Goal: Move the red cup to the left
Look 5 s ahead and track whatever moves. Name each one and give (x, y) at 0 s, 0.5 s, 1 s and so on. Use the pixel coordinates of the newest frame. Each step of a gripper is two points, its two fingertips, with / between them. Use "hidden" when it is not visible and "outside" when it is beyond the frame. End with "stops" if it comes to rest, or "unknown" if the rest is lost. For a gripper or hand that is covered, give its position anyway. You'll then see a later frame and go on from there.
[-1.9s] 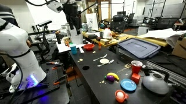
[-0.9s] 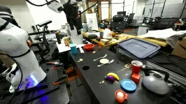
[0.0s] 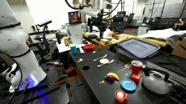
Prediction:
gripper: (100, 36)/(91, 32) (112, 41)/(102, 37) (123, 47)/(113, 44) (132, 51)/(120, 50) (138, 56)/(126, 55) (141, 59)/(129, 57) (138, 59)/(126, 57) (137, 63)/(126, 60) (134, 65)/(127, 63) (132, 64)/(131, 63) (133, 61)/(132, 61)

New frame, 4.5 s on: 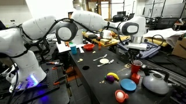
red plastic cup: (136, 67) (136, 63) (129, 54) (122, 47) (117, 48) (114, 49) (110, 47) (104, 46) (96, 45) (88, 45) (87, 44)
gripper: (132, 64)/(131, 63) (133, 61)/(132, 60) (129, 51)/(128, 51) (120, 43)/(119, 43) (116, 45)/(115, 44) (113, 46)/(112, 45) (109, 44)/(108, 44) (105, 42)/(105, 42) (98, 39)/(98, 39) (85, 41)/(85, 41) (84, 41)/(84, 41)

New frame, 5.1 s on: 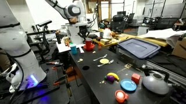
red plastic cup: (88, 43) (91, 45) (90, 48) (88, 49) (87, 50) (85, 50) (83, 51) stops
gripper: (85, 41)/(85, 41) (89, 43)/(89, 43) (87, 46)/(87, 46) (85, 48)/(85, 48) (85, 49)/(84, 49) (83, 48)/(82, 48) (81, 49)/(80, 49) (81, 44)/(75, 45) (84, 37)/(77, 38) (93, 34)/(85, 34) (98, 33)/(92, 33)

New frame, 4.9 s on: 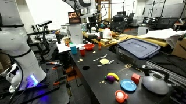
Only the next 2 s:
gripper: (97, 33)/(91, 33) (99, 32)/(93, 31) (99, 28)/(94, 27) (99, 20)/(94, 20) (102, 15)/(96, 15)

